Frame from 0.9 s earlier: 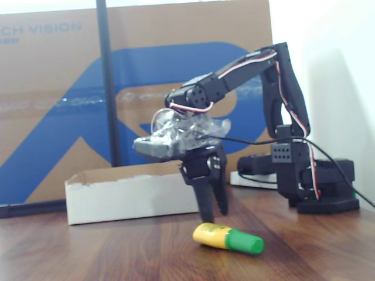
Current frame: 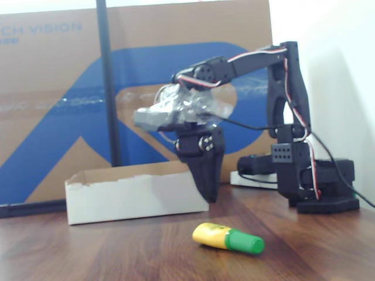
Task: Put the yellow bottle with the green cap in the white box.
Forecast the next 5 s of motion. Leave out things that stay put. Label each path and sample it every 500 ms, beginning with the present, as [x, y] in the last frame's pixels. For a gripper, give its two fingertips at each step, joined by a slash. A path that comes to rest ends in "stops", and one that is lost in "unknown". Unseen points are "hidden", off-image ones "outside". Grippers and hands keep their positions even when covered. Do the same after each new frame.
yellow bottle with green cap: [227, 238] [228, 238] [228, 238] [231, 239] [236, 240] [242, 241] [246, 241] [251, 240] [256, 239] stops
black robot gripper: [210, 203]/[214, 203] [204, 211]/[216, 209] [198, 219]/[217, 215] [196, 224]/[222, 219] [202, 224]/[229, 219] [209, 224]/[237, 218] [217, 231]/[247, 223] [227, 243]/[258, 231] [234, 245]/[262, 231] [223, 225]/[251, 216] [236, 213]/[252, 209]

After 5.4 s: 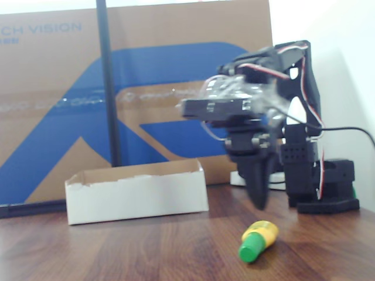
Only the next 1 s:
black robot gripper: [260, 210]/[262, 208] [268, 216]/[271, 214] [276, 222]/[279, 220]

